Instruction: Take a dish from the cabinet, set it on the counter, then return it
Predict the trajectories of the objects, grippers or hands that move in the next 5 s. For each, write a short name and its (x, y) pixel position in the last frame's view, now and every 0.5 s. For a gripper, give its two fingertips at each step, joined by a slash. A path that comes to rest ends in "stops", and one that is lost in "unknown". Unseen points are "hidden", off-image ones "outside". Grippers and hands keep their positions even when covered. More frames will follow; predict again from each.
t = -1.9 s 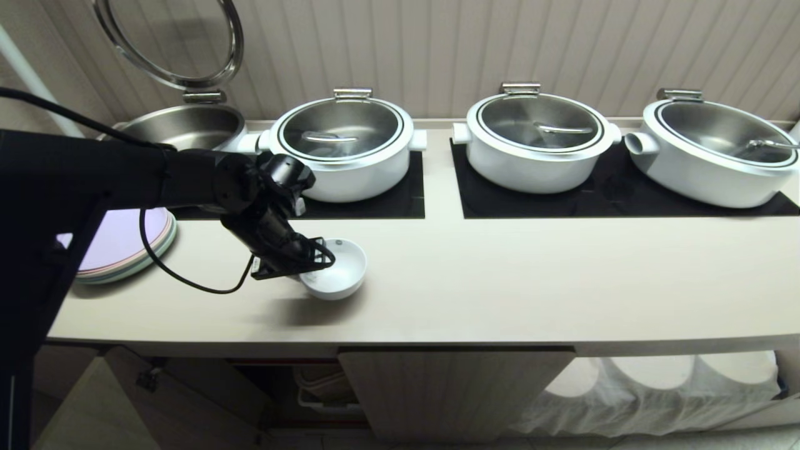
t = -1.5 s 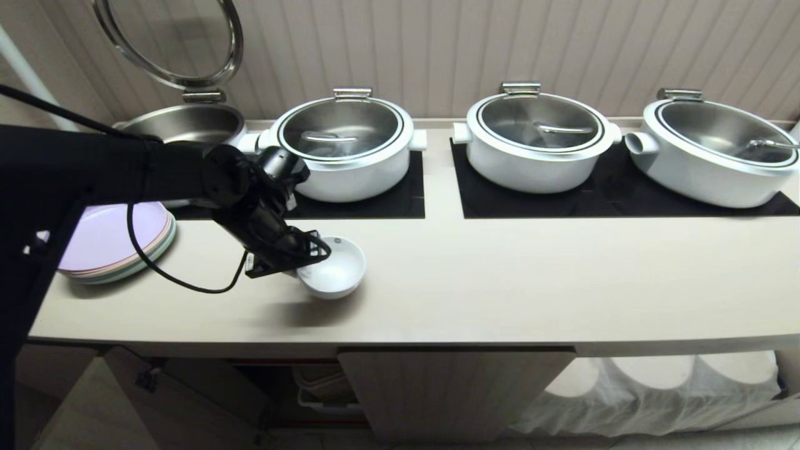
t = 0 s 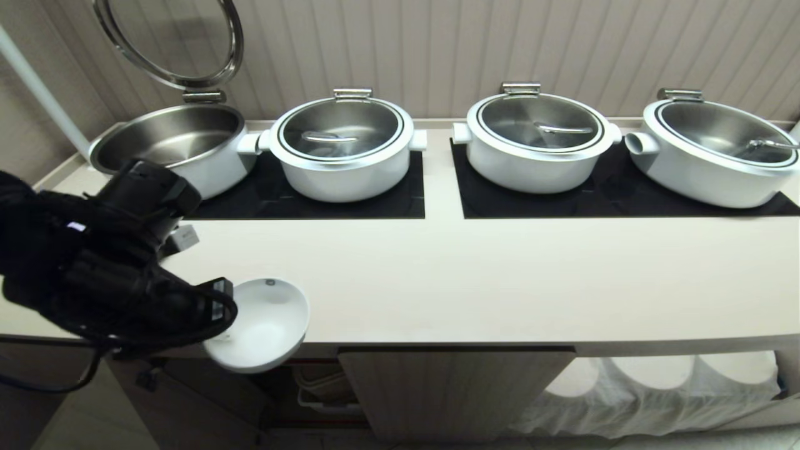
white bowl: (256, 325) (205, 387) (180, 408) (164, 418) (160, 420) (151, 431) (141, 441) (140, 443) (139, 444) (143, 445) (148, 446)
robot's left gripper: (216, 339)/(225, 336) (157, 406)/(167, 402) (126, 445)/(136, 440) outside outside outside outside outside outside outside outside

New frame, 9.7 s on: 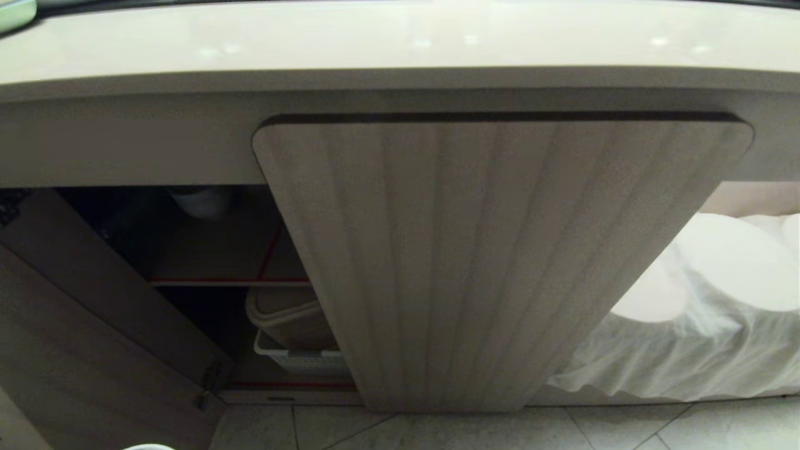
white bowl: (149, 447) (149, 447) (149, 447) (149, 447) (149, 446) (150, 445) (155, 430) (164, 417) (184, 389) (204, 351) (217, 318)
robot's left gripper: outside outside outside outside outside outside outside outside (149, 429)/(156, 420) (179, 385)/(185, 377) (193, 353)/(198, 346)

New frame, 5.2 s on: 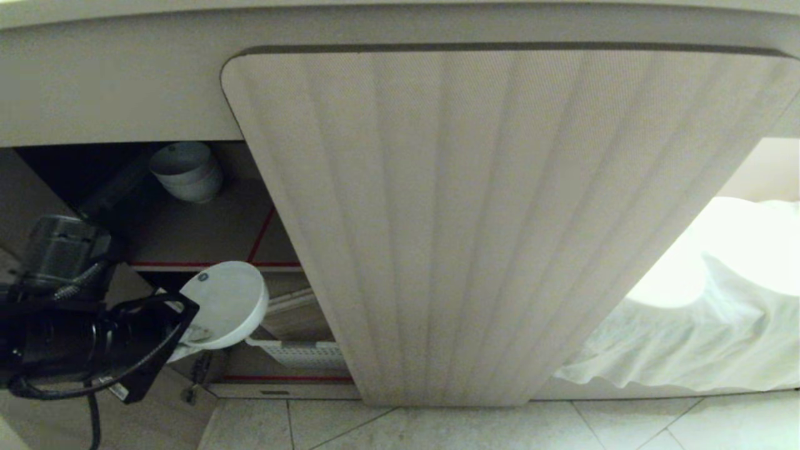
white bowl: (220, 305) (225, 290) (230, 277) (237, 273) (245, 268) (255, 258) (261, 254) (264, 251) (262, 244) (259, 236) (255, 228)
robot's left gripper: (197, 343)/(202, 336) (207, 317)/(211, 310) (211, 314)/(215, 307) (216, 311)/(220, 304) (226, 303)/(230, 296) (235, 289)/(238, 283) (243, 283)/(247, 278) (250, 278)/(254, 273) (244, 266)/(247, 261) (244, 257)/(247, 252) (237, 254)/(239, 249)

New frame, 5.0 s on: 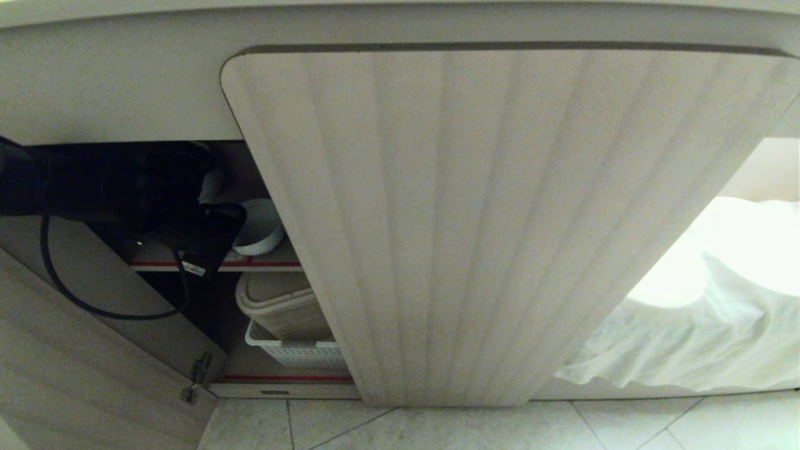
robot's left gripper: (237, 254)/(239, 249) (235, 250)/(238, 245) (239, 250)/(242, 245) (240, 246)/(243, 241) (240, 246)/(242, 241) (233, 256)/(246, 231) (229, 258)/(249, 219) (227, 258)/(250, 214) (226, 258)/(248, 212) (226, 252)/(246, 203) (224, 245)/(241, 193)

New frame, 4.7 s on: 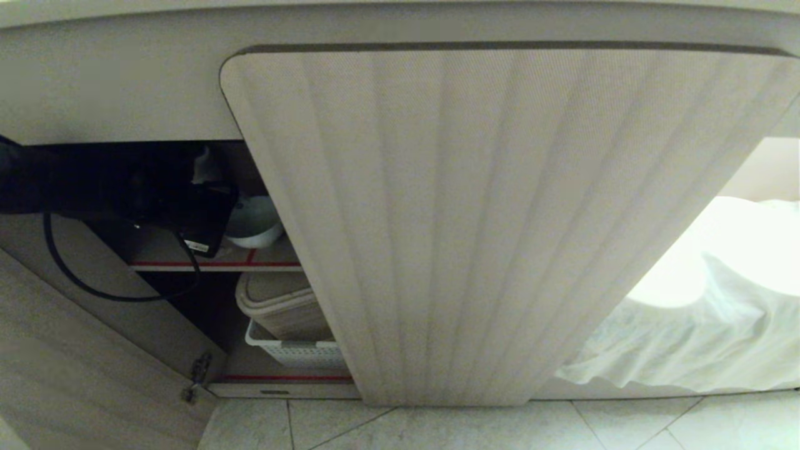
robot's left gripper: (225, 248)/(243, 197) (225, 249)/(242, 196) (224, 249)/(240, 197) (217, 231)/(228, 187) (219, 214)/(220, 209) (216, 211)/(216, 210) (205, 217)/(206, 216) (178, 235)/(178, 233) (160, 253)/(160, 251) (133, 287)/(134, 285) (120, 319)/(121, 317)

